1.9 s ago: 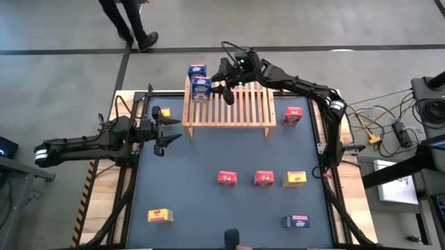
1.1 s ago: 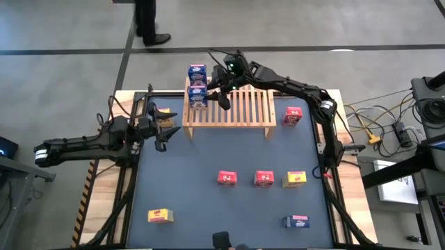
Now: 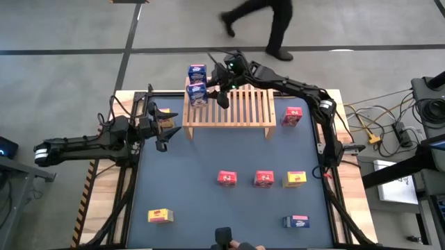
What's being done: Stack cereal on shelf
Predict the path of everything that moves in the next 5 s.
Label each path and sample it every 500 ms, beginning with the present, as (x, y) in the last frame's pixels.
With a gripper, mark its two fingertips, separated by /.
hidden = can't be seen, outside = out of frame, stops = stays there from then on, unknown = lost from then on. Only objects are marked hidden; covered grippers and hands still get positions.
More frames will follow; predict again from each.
robot's left gripper: (178, 114)/(181, 126) (178, 114)/(181, 126) (178, 114)/(181, 126) (178, 114)/(181, 126) (178, 114)/(181, 126) (178, 114)/(181, 126) (180, 115)/(183, 127) (182, 114)/(185, 126) (187, 119)/(189, 130) stops
robot's right gripper: (205, 95)/(205, 87) (205, 96)/(205, 87) (204, 94)/(205, 86) (205, 96)/(206, 88) (208, 94)/(209, 85) (224, 119)/(223, 110) (243, 171)/(241, 159) (270, 204)/(271, 193) (279, 219)/(280, 208) (289, 226)/(291, 215) (292, 223)/(296, 212)

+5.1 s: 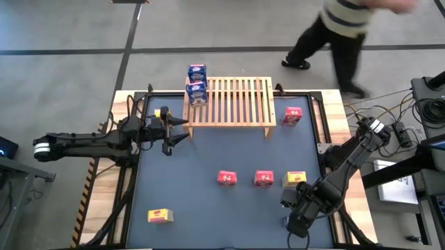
blue cereal box: (296, 222) (296, 222) (296, 222) (295, 223) (295, 223) hidden hidden hidden (277, 219) (254, 204) (247, 189)
robot's left gripper: (189, 122)/(190, 133) (190, 126)/(190, 138) (190, 128)/(190, 140) (191, 129)/(190, 140) (193, 130)/(192, 141) (193, 131)/(192, 142) (193, 132)/(192, 143) (193, 133)/(192, 144) (194, 136)/(193, 146) (196, 138)/(194, 149) (203, 143)/(201, 153)
robot's right gripper: (293, 223)/(296, 212) (295, 225)/(297, 213) (299, 228)/(301, 217) (299, 233)/(300, 220) (296, 228)/(297, 216) (294, 231)/(294, 218) (294, 231)/(293, 218) (294, 228)/(294, 220) (287, 224)/(287, 216) (259, 207)/(258, 198) (244, 180)/(244, 171)

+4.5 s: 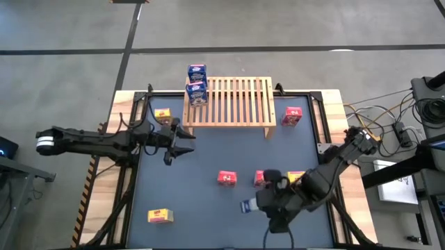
blue cereal box: (254, 204) (247, 189) (239, 175) (235, 167) (234, 164) (232, 163) (231, 163) (230, 162) (217, 153) (200, 141) (189, 128)
robot's left gripper: (196, 138)/(194, 149) (203, 143)/(201, 153) (221, 154)/(216, 169) (227, 158)/(222, 176) (227, 153)/(223, 172) (230, 155)/(227, 172) (229, 158)/(227, 170) (228, 159)/(226, 169) (225, 159)/(223, 169) (204, 142)/(203, 152) (188, 130)/(188, 139)
robot's right gripper: (259, 207)/(258, 198) (244, 180)/(244, 171) (240, 172)/(241, 164) (239, 171)/(240, 162) (236, 168)/(237, 160) (234, 168)/(235, 159) (233, 167)/(234, 159) (233, 167)/(234, 159) (232, 170)/(234, 154) (236, 160)/(237, 142) (230, 164)/(230, 148)

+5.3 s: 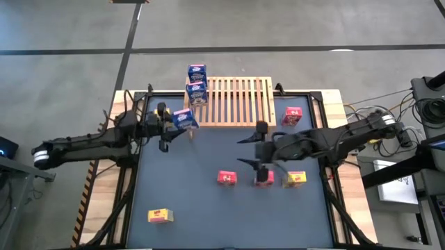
blue cereal box: (186, 120) (193, 109) (197, 105) (195, 108) stops
robot's left gripper: (186, 120)/(187, 129) (192, 109)/(192, 118) (195, 106)/(195, 114) (194, 109)/(193, 117) (196, 109)/(195, 118) (195, 109)/(195, 118) (189, 109)/(189, 120) (181, 112)/(181, 124) (177, 113)/(175, 126) (168, 116)/(166, 129) (164, 119)/(163, 132)
robot's right gripper: (238, 157)/(238, 143) (255, 149)/(255, 135) (255, 151)/(255, 137) (254, 152)/(254, 138) (253, 152)/(253, 138) (253, 152)/(253, 138) (253, 152)/(253, 138) (253, 153)/(253, 140) (252, 155)/(251, 141) (251, 155)/(251, 142) (252, 150)/(252, 136)

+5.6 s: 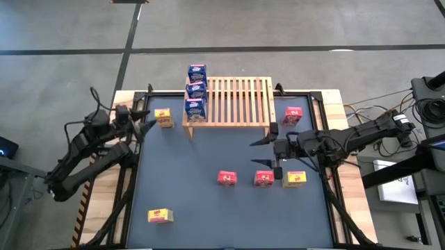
yellow cereal box: (163, 118) (163, 118) (163, 118) (163, 118) (163, 118) (163, 118) (161, 120) (158, 121) (161, 129) (165, 139) (170, 147)
robot's left gripper: (151, 112)/(157, 120) (151, 105)/(160, 114) (153, 104)/(160, 116) (155, 105)/(161, 116) (157, 106)/(162, 118) (158, 106)/(163, 117) (159, 111)/(162, 120) (156, 114)/(159, 120) (154, 124)/(156, 130) (162, 134)/(161, 141) (174, 139)/(172, 147)
robot's right gripper: (250, 160)/(250, 146) (251, 159)/(250, 146) (251, 161)/(250, 147) (251, 161)/(250, 147) (250, 161)/(249, 148) (250, 161)/(249, 148) (250, 161)/(249, 148) (250, 161)/(249, 148) (252, 166)/(249, 152) (246, 174)/(242, 160) (215, 165)/(216, 152)

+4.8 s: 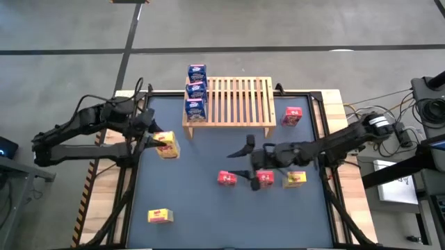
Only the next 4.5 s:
yellow cereal box: (167, 145) (176, 151) (185, 156) (192, 159) (195, 160) (195, 160) (195, 160) (197, 159) (200, 157) (217, 140)
robot's left gripper: (168, 136)/(166, 144) (181, 144)/(179, 153) (186, 149)/(185, 159) (197, 153)/(195, 163) (200, 156)/(197, 166) (200, 156)/(197, 166) (200, 155)/(197, 166) (199, 150)/(196, 166) (182, 137)/(180, 153) (176, 136)/(173, 152)
robot's right gripper: (227, 170)/(226, 157) (203, 166)/(206, 152) (199, 166)/(204, 147) (199, 167)/(203, 148) (200, 166)/(203, 150) (200, 165)/(201, 156) (200, 165)/(201, 156) (201, 165)/(202, 157) (205, 163)/(206, 154) (222, 152)/(223, 143)

